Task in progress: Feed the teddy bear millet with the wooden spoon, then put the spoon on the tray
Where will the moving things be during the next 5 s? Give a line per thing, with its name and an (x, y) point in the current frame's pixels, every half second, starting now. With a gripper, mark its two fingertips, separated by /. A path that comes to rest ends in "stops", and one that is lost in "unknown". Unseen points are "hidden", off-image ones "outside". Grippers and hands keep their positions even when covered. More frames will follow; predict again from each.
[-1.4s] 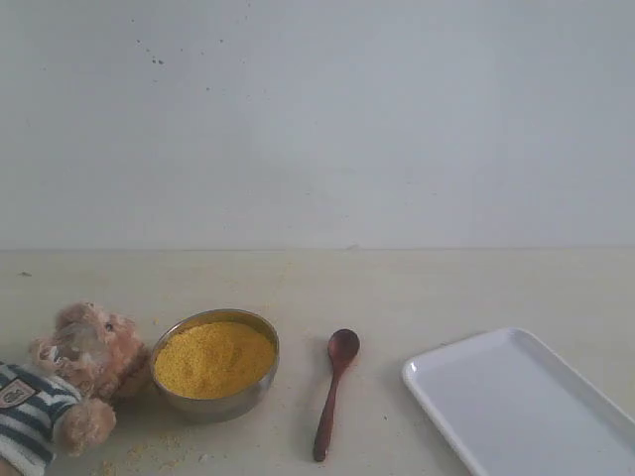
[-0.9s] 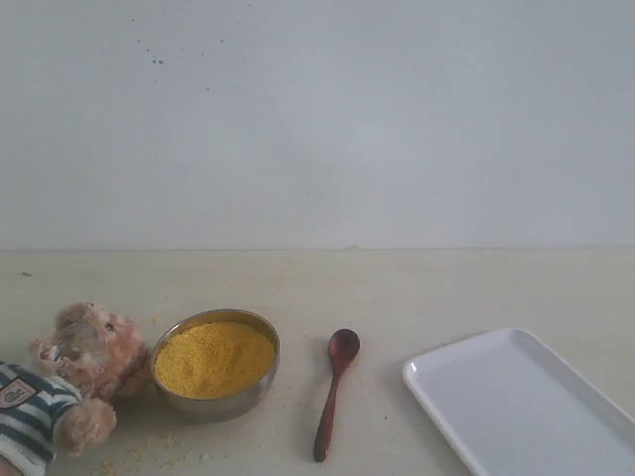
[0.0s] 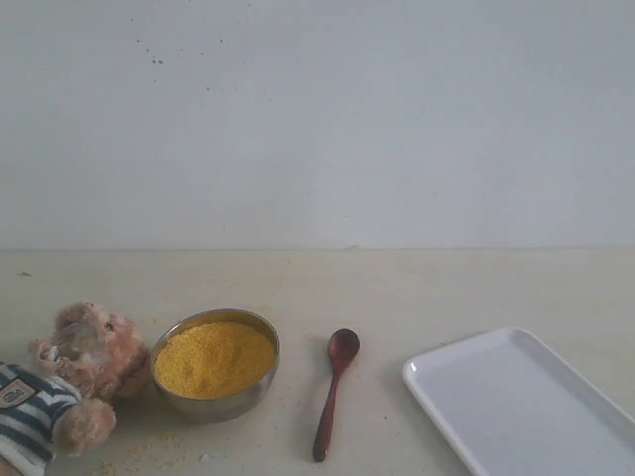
teddy bear in striped sweater: (58, 392) (58, 392) (58, 392) (60, 394) (65, 407) (56, 372) (52, 343) (49, 314) (47, 292) stops
robot's left gripper: outside outside/(17, 351) outside outside/(43, 396) (28, 436)/(79, 436) (26, 381)/(65, 379) (103, 342)/(134, 325) (36, 338)/(60, 311) (45, 305)/(63, 276) stops

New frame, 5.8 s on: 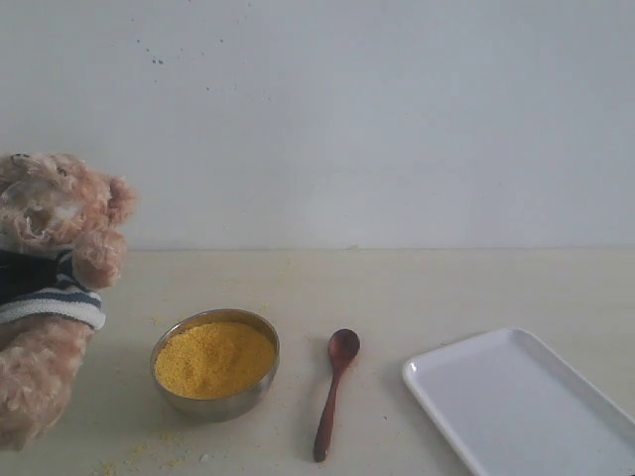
teddy bear in striped sweater: (48, 289) (48, 289) (47, 294) (47, 298) stops
dark wooden spoon: (334, 387) (334, 387) (334, 387) (334, 387) (330, 387) (322, 388) (316, 388) (314, 385) (324, 366) (325, 311) (380, 199)
robot's right gripper: outside (496, 362)/(496, 361) (381, 381)/(388, 376) (277, 376)/(319, 355) (284, 415)/(326, 396) (294, 428)/(337, 414) (305, 433)/(327, 428) (310, 432)/(326, 429) (311, 423)/(326, 419) (339, 372)/(354, 366) (355, 216)/(371, 203)

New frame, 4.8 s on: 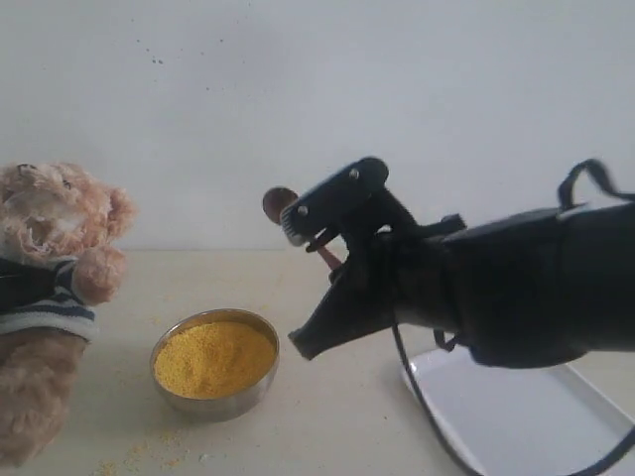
teddy bear in striped sweater: (47, 301) (47, 301) (48, 303) (48, 303) (46, 303) (44, 304) (44, 304) (44, 307) (44, 307) (44, 307) (47, 325)
dark wooden spoon: (317, 245) (474, 129) (451, 150) (512, 92) (407, 127) (310, 248) (275, 323) (240, 327) (239, 349) (253, 353) (272, 343)
robot's left gripper: (42, 307)/(62, 282) (42, 307)/(62, 282) (46, 308)/(65, 283) (46, 308)/(65, 283) (45, 307)/(65, 282) (36, 311)/(57, 286) (35, 311)/(57, 286) (36, 314)/(57, 289) (36, 314)/(58, 288) (37, 313)/(58, 288) (39, 321)/(60, 295)
robot's right gripper: (335, 285)/(349, 274) (512, 178)/(530, 164) (466, 198)/(485, 187) (458, 163)/(469, 179) (391, 208)/(409, 203) (367, 282)/(373, 265) (330, 328)/(331, 308) (282, 343)/(285, 325) (271, 366)/(276, 348) (287, 375)/(298, 362) (294, 361)/(304, 347)

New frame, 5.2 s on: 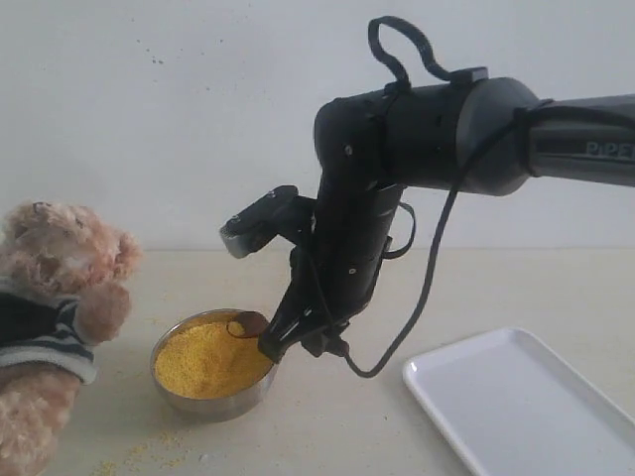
teddy bear in striped sweater: (50, 337) (60, 387) (58, 391) (56, 395) (56, 392) (56, 389) stops
dark wooden spoon: (282, 334) (289, 314) (198, 308) (107, 302) (115, 308) (123, 312) (127, 311) hidden hidden hidden hidden
robot's left gripper: (41, 350)/(64, 322) (48, 421)/(72, 388) (47, 437)/(72, 404) (46, 439)/(71, 404) (49, 433)/(72, 397) (50, 429)/(73, 393) (51, 427)/(74, 391) stops
robot's right gripper: (309, 351)/(320, 339) (317, 329)/(328, 319) (267, 312)/(282, 304) (147, 334)/(165, 321) (166, 339)/(181, 323) (162, 341)/(177, 324) (177, 337)/(189, 320) (169, 312)/(178, 291) (167, 329)/(173, 308) (172, 308)/(176, 287) (178, 305)/(181, 284)

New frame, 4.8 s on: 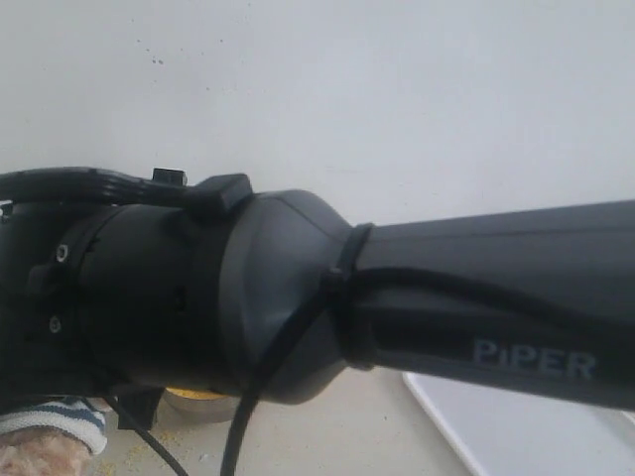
teddy bear in striped sweater: (56, 385) (56, 385) (56, 385) (56, 370) (45, 356) (48, 355) (57, 357) stops
dark wooden spoon: hidden hidden hidden (300, 272) (277, 276) (246, 313) (213, 357) (217, 355) (248, 349) (264, 326) (262, 335)
robot's left gripper: (52, 424)/(75, 389) (52, 424)/(75, 389) (53, 424)/(75, 389) (53, 410)/(74, 375) (32, 385)/(55, 350) (53, 390)/(72, 354) (67, 389)/(82, 352) (68, 388)/(83, 351) (68, 388)/(83, 351) (68, 387)/(83, 351) (71, 383)/(85, 347)
robot's right gripper: (172, 306)/(175, 284) (185, 301)/(188, 280) (168, 287)/(171, 265) (316, 277)/(322, 258) (331, 292)/(335, 272) (298, 320)/(297, 302) (253, 361)/(255, 343) (258, 362)/(262, 344) (276, 369)/(283, 352) (292, 343)/(302, 329) (288, 352)/(300, 340)

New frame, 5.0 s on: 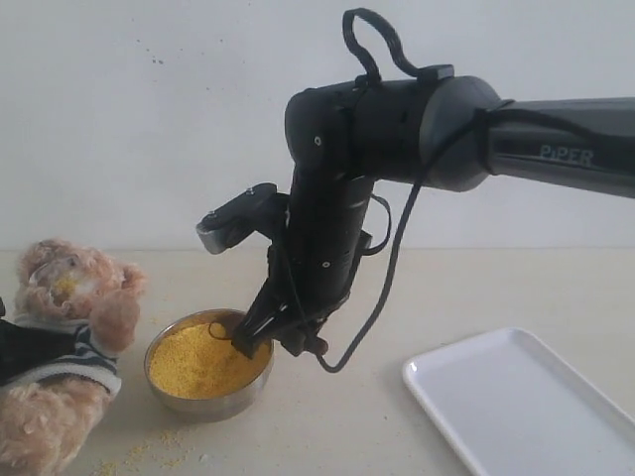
teddy bear in striped sweater: (58, 353) (60, 356) (60, 356) (61, 355) (63, 359) (69, 369) stops
dark wooden spoon: (262, 335) (254, 336) (255, 312) (245, 291) (216, 287) (138, 265) (134, 280) (134, 284) (141, 279) hidden hidden
robot's left gripper: (71, 383)/(85, 347) (74, 388)/(88, 352) (75, 387)/(88, 351) (75, 385)/(88, 349) (75, 386)/(89, 350) (82, 409)/(96, 373) stops
robot's right gripper: (288, 352)/(300, 340) (282, 353)/(294, 342) (283, 332)/(296, 326) (289, 309)/(300, 307) (271, 294)/(282, 292) (168, 307)/(183, 296) (176, 309)/(188, 294) (178, 304)/(187, 285) (187, 294)/(193, 274) (205, 316)/(210, 296) (201, 300)/(205, 280)

